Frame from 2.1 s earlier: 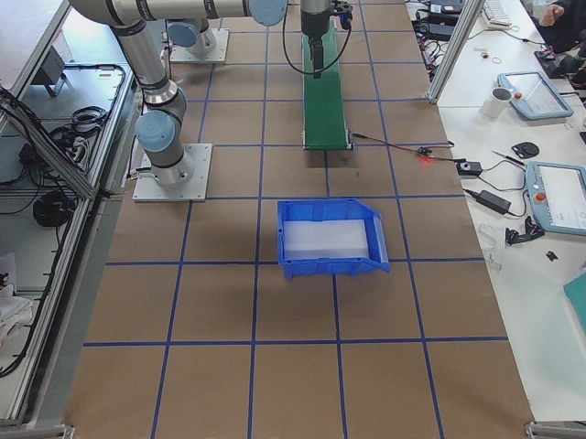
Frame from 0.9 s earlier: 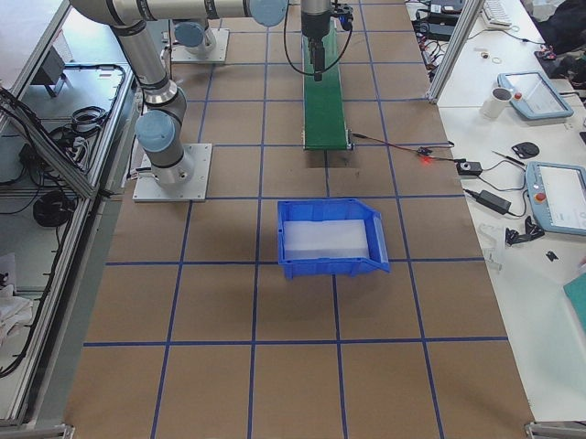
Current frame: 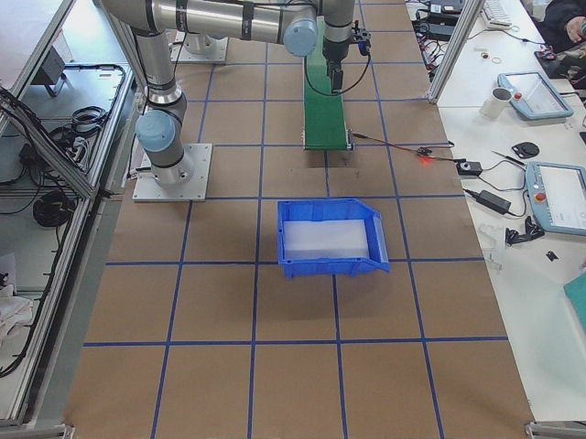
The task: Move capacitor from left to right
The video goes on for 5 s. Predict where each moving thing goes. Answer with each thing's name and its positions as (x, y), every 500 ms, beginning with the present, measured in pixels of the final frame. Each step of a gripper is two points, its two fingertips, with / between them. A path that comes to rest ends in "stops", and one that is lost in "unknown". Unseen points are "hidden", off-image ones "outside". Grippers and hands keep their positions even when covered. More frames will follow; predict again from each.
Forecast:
robot's right gripper: (330, 78)/(334, 96) (330, 89)/(333, 108) (333, 93)/(336, 111) (340, 88)/(342, 108) (337, 91)/(338, 111) (333, 91)/(333, 111) (334, 84)/(333, 105) (333, 84)/(332, 105) (332, 85)/(331, 106) stops

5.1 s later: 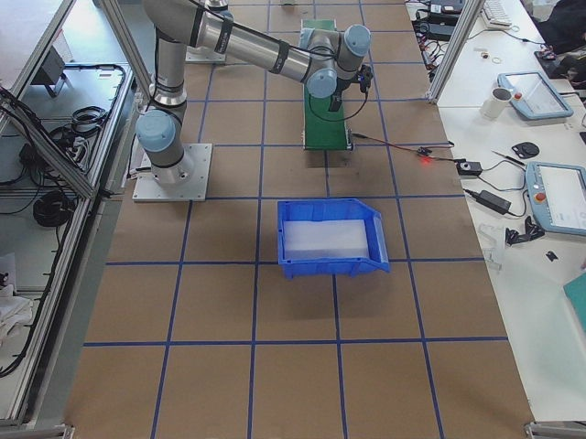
small dark capacitor: hidden hidden (327, 4) (326, 12) (324, 22) (322, 32) hidden hidden hidden hidden hidden
robot's left gripper: outside outside (324, 2)/(325, 6) (325, 16)/(327, 20) (323, 24)/(324, 27) (320, 26)/(322, 32) (321, 4)/(326, 13) outside outside outside outside
robot's right gripper: (332, 90)/(330, 111) (333, 93)/(331, 114) (333, 94)/(331, 114) (336, 94)/(334, 114) (342, 95)/(340, 115) (337, 97)/(335, 118) (337, 99)/(334, 119) (339, 99)/(338, 119) (338, 97)/(338, 118) stops

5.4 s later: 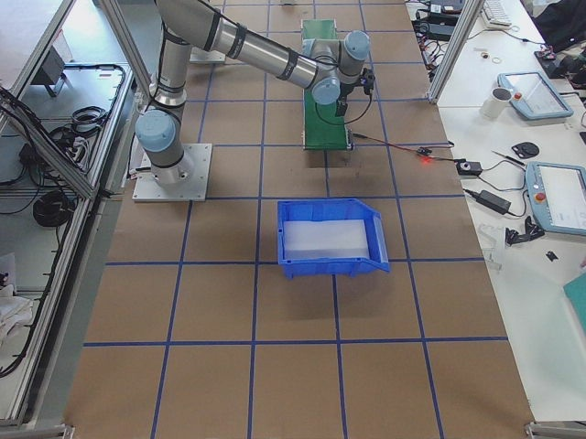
small dark capacitor: hidden hidden hidden hidden hidden (332, 111) (333, 112) (334, 113) (339, 128) (339, 161) (339, 195)
robot's right gripper: (336, 95)/(337, 115) (337, 93)/(337, 113) (336, 94)/(337, 114) (336, 93)/(336, 114) (335, 93)/(336, 114) (334, 94)/(335, 114) (330, 106)/(330, 115) (333, 111)/(334, 118) (341, 122)/(343, 129) (335, 170)/(339, 178) (337, 210)/(338, 219)

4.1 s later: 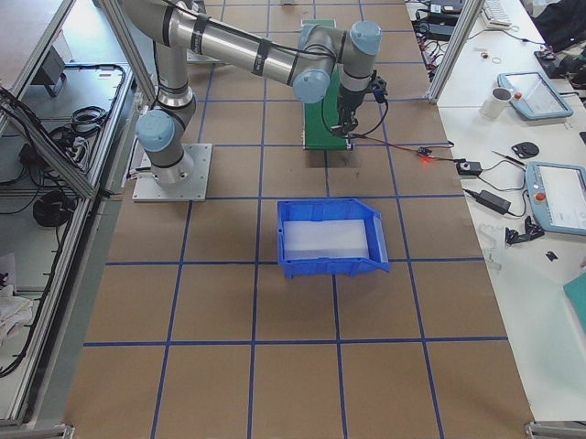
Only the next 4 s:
small dark capacitor: (340, 131) (339, 166) (338, 201) (338, 234) stops
robot's right gripper: (341, 127)/(343, 134) (334, 178)/(338, 186) (337, 214)/(339, 223) (339, 232)/(341, 241) (341, 229)/(342, 239) (339, 217)/(347, 241) (322, 173)/(329, 197) (313, 101)/(314, 123) (306, 64)/(307, 84)

